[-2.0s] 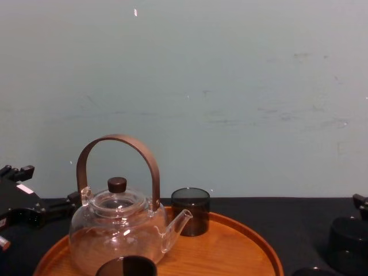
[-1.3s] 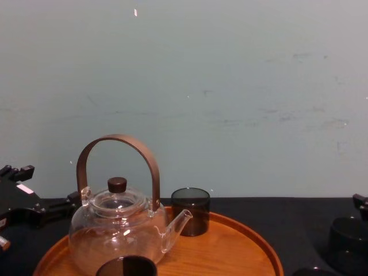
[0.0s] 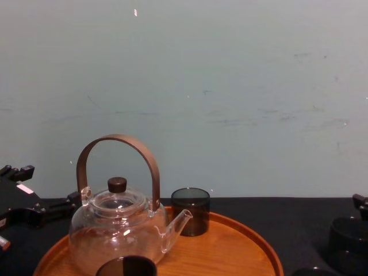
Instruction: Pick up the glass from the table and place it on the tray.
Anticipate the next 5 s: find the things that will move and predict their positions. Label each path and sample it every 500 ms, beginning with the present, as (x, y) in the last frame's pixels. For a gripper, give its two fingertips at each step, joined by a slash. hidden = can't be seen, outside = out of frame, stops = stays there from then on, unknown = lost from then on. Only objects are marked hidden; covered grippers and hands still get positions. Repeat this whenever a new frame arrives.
right gripper: (355, 200)/(367, 199) (357, 200)/(367, 199) (359, 199)/(367, 198) (361, 210)/(366, 206) (365, 236)/(361, 225) (358, 267)/(351, 252) (349, 275)/(341, 267) outside (367, 267)/(363, 252) (366, 275)/(359, 263) (358, 275)/(352, 268)

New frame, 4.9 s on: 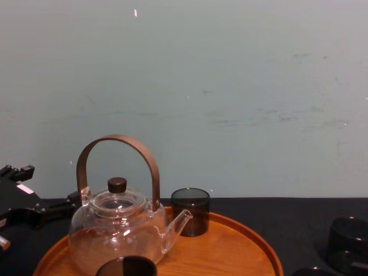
right gripper: (359, 275)/(353, 268) (352, 275)/(346, 269) (344, 275)/(338, 271) (332, 275)/(339, 273) (322, 275)/(340, 274) (320, 275)/(339, 275) stops

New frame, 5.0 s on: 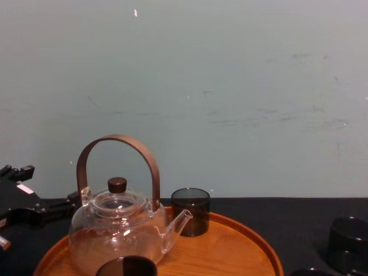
smoky drinking glass: (313, 274) (317, 269) (297, 260) (256, 252) (226, 253) (217, 257) (219, 258) (220, 262) (220, 262) (216, 266) (216, 266)
right gripper: (317, 275)/(337, 275) (306, 275)/(332, 267) (277, 271)/(308, 247) (232, 265)/(267, 229) (202, 268)/(237, 233) (193, 273)/(229, 238) (195, 274)/(230, 241) (197, 275)/(231, 248) (197, 275)/(231, 248) (197, 275)/(232, 247) (211, 275)/(243, 256)

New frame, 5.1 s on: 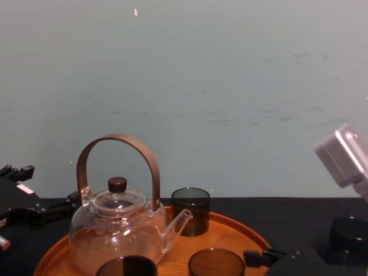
smoky drinking glass: (350, 246) (350, 246) (350, 246) (350, 246) (350, 246) (348, 245) (341, 245) (338, 244) (334, 243) stops
right gripper: (214, 275)/(246, 258) (265, 275)/(280, 261) (317, 271)/(329, 248) (346, 255)/(367, 233) (365, 257)/(367, 233) (357, 254)/(367, 230) (333, 250)/(364, 227) (327, 249)/(359, 227) (317, 246)/(352, 228) (315, 244)/(350, 227) (315, 242)/(348, 226)

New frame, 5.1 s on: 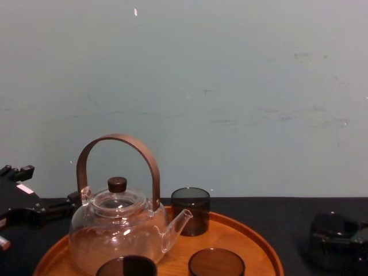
smoky drinking glass: (333, 240) (314, 221) (274, 216) (251, 216) (240, 219) (235, 222) (237, 223) (237, 224) (236, 231) (235, 238) (235, 240)
right gripper: (315, 242)/(348, 226) (295, 223)/(327, 207) (255, 220)/(285, 198) (232, 221)/(261, 198) (221, 224)/(250, 201) (216, 228)/(244, 204) (217, 229)/(246, 206) (219, 228)/(248, 205) (229, 226)/(259, 202) (238, 224)/(269, 200) (284, 210)/(316, 186)

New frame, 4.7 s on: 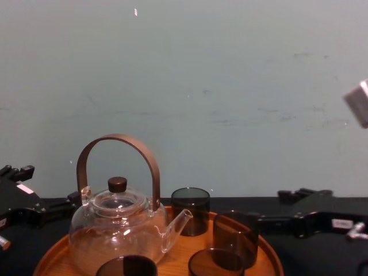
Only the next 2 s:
right gripper: (248, 220)/(279, 197) (308, 202)/(341, 179) (352, 186)/(367, 181) (356, 187)/(367, 183) (360, 188)/(367, 184)

